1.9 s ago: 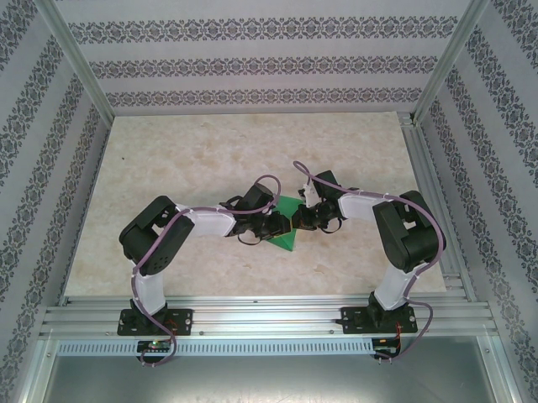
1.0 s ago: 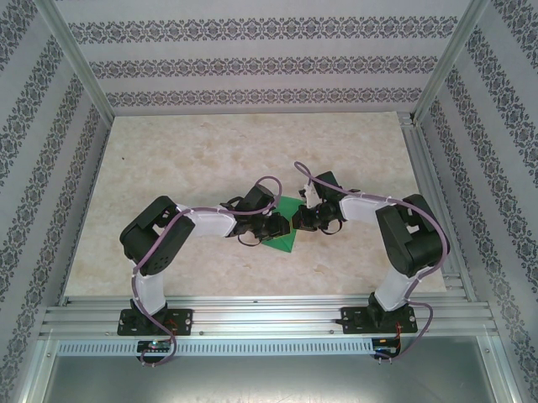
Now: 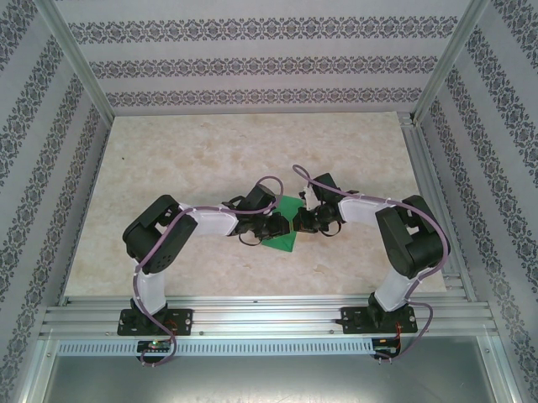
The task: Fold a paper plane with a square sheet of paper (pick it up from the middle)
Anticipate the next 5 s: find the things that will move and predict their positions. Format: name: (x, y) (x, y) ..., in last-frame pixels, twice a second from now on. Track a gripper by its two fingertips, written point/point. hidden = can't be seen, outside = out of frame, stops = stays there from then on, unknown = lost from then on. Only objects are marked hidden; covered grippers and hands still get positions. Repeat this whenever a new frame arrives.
robot's right gripper: (294, 229)/(294, 229) (292, 227)/(295, 228) (291, 233)/(291, 234) (287, 239)/(287, 239) (287, 242)/(288, 242) (289, 244)/(290, 244) (286, 244)/(287, 244) (289, 248)/(290, 249) (287, 242)/(288, 243) (285, 248)/(286, 248) (285, 248)/(285, 248)

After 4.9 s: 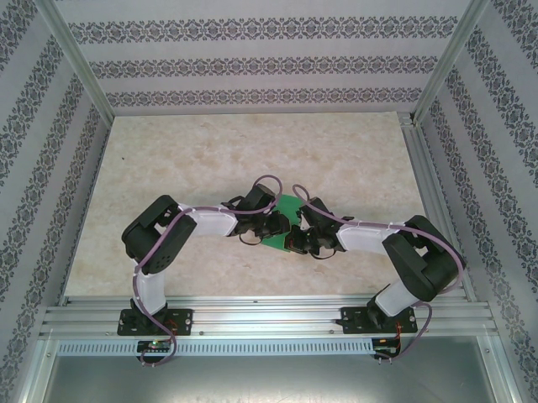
robot's left gripper: (283, 232)/(289, 230) (285, 233)/(286, 233) (281, 231)/(282, 231) (275, 224)/(276, 223) (268, 211)/(269, 210) (271, 203)/(273, 202) (281, 221)/(283, 220) stops

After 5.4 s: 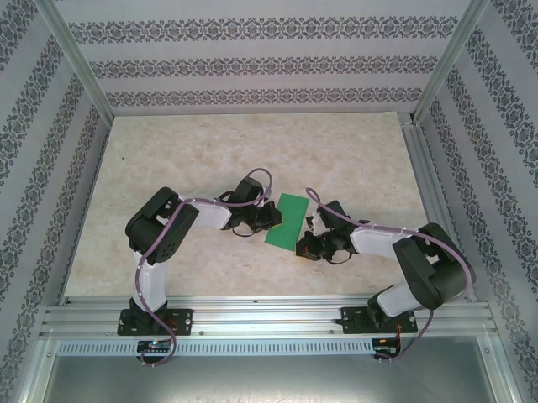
green folded paper: (288, 222) (287, 222) (287, 221) (287, 221) (286, 223) (284, 225) (282, 225) (283, 225) (292, 218) (316, 205) (309, 214)
robot's left gripper: (281, 223)/(282, 222) (278, 218)/(283, 215) (280, 219)/(282, 218) (279, 224)/(281, 223) (278, 225)/(279, 225) (278, 228)/(279, 227) (277, 229)/(279, 228) (278, 230)/(279, 229) (277, 226)/(281, 224) (257, 200)/(265, 196) (212, 205)/(220, 199)
robot's right gripper: (295, 255)/(295, 255) (300, 225)/(308, 229) (295, 224)/(304, 229) (293, 221)/(302, 227) (295, 222)/(301, 226) (295, 223)/(301, 226) (285, 224)/(289, 227) (288, 229)/(292, 231) (295, 228)/(295, 228) (324, 199)/(324, 199) (311, 213)/(311, 213)

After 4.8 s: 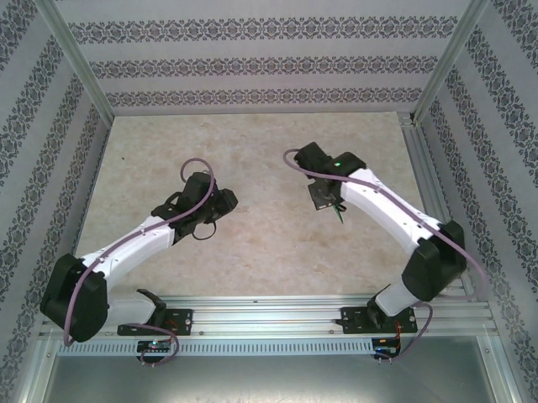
green folded paper: (333, 200) (291, 224) (279, 230) (279, 230) (279, 231) (278, 231) (279, 230) (280, 229) (280, 229) stops
robot's left gripper: (227, 205)/(234, 200) (204, 204)/(213, 197) (263, 212)/(267, 211) (276, 235)/(278, 234) (275, 237)/(277, 236) (274, 236)/(280, 234) (274, 251)/(288, 254) (287, 250)/(303, 261) (285, 244)/(297, 252) (288, 245)/(289, 246) (281, 246)/(282, 246)
robot's right gripper: (332, 196)/(332, 196) (270, 238)/(279, 232) (306, 235)/(318, 237) (294, 230)/(302, 232) (292, 237)/(299, 239) (292, 236)/(298, 239) (290, 232)/(293, 234) (290, 234)/(292, 235) (291, 234)/(293, 235) (290, 229)/(293, 231) (291, 224)/(293, 226)

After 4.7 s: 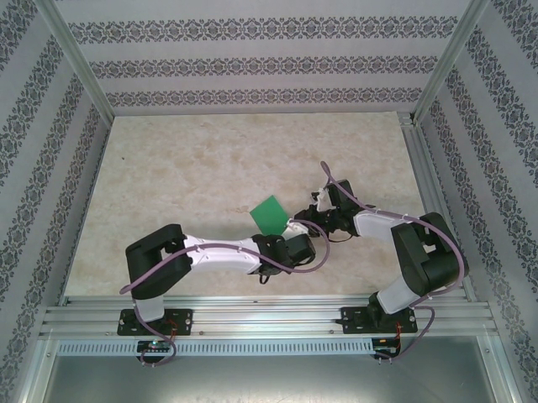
green folded paper: (280, 225) (280, 224) (280, 224) (280, 225) (276, 229) (271, 225) stops
robot's left gripper: (285, 248)/(285, 249) (282, 244)/(291, 248) (291, 245)/(305, 256) (286, 237)/(296, 244) (287, 243)/(287, 244) (278, 238)/(278, 238) (274, 236)/(274, 236) (269, 241)/(269, 241) stops
robot's right gripper: (290, 226)/(293, 228) (290, 224)/(292, 226) (290, 224)/(292, 226) (289, 224)/(291, 226) (289, 220)/(292, 223) (294, 219)/(299, 223) (290, 230)/(294, 233) (285, 232)/(287, 234) (278, 232)/(279, 232) stops

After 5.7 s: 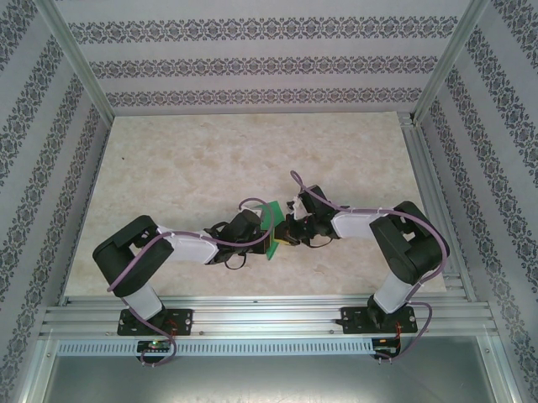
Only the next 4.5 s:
robot's right gripper: (273, 239)/(274, 239) (273, 241)/(275, 242) (272, 240)/(274, 241) (272, 239)/(274, 240) (268, 241)/(270, 242) (273, 245)/(274, 246) (272, 236)/(274, 236) (274, 232)/(276, 233) (277, 227)/(278, 228) (279, 224)/(281, 224)

